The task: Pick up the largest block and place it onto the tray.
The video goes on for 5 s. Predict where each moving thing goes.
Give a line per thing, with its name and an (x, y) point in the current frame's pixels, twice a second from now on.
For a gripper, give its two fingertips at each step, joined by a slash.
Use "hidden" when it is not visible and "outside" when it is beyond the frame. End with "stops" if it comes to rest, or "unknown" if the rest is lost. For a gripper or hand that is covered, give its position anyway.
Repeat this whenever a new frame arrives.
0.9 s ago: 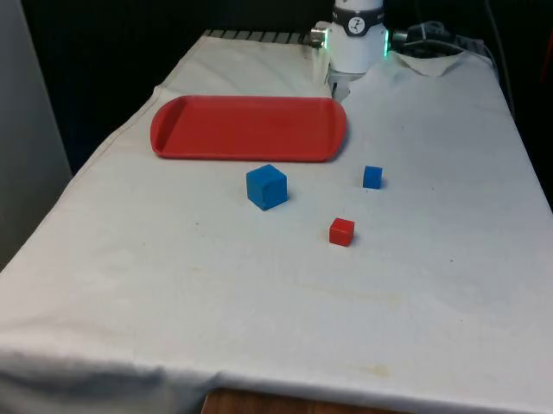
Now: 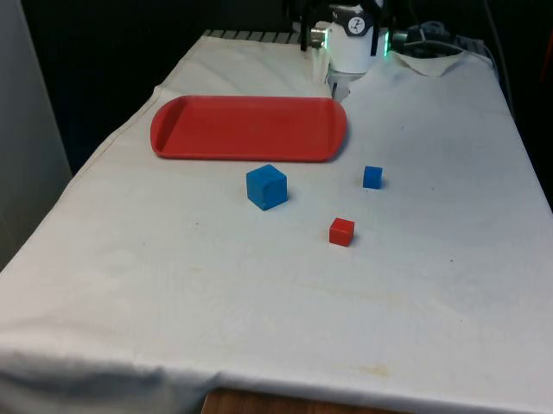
large blue cube: (266, 187) (266, 187) (266, 187) (266, 187) (266, 187) (266, 187) (266, 187) (265, 186) (264, 178) (264, 153) (267, 126)
black robot gripper: (303, 49)/(373, 54) (288, 77)/(353, 86) (274, 101)/(335, 114) (265, 122)/(322, 139) (260, 140)/(312, 162) (253, 156)/(300, 180) (245, 169)/(287, 194) (246, 179)/(276, 199) (245, 172)/(272, 190) (245, 147)/(275, 163) (247, 122)/(276, 136)

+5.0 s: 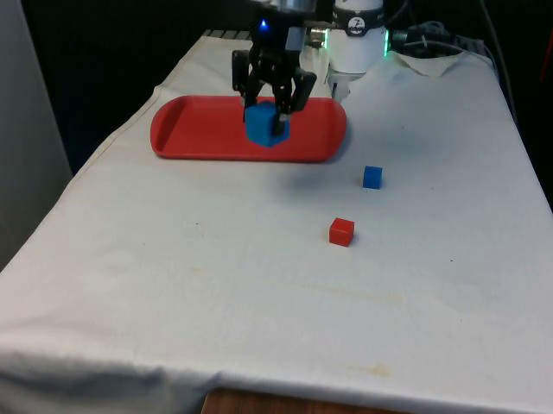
large blue cube: (267, 124) (267, 112) (268, 100) (265, 90) (251, 85) (247, 89) (242, 94) (237, 99) (237, 103) (235, 116) (232, 123)
black robot gripper: (247, 120)/(276, 135) (248, 109)/(277, 122) (249, 98)/(278, 109) (247, 89)/(276, 98) (234, 85)/(262, 93) (230, 89)/(257, 98) (225, 94)/(251, 102) (220, 98)/(246, 107) (221, 102)/(247, 112) (218, 105)/(248, 116) (213, 104)/(251, 117)

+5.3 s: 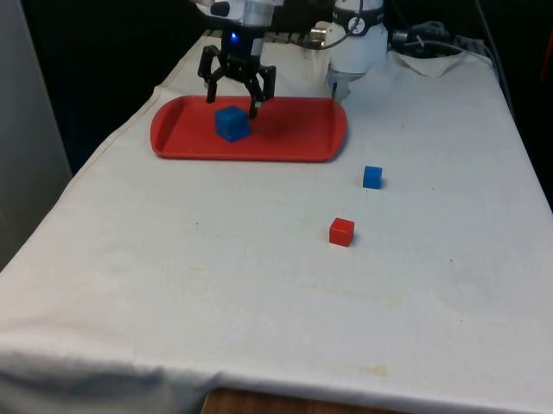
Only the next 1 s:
black robot gripper: (210, 102)/(252, 117) (201, 99)/(246, 115) (196, 97)/(243, 113)

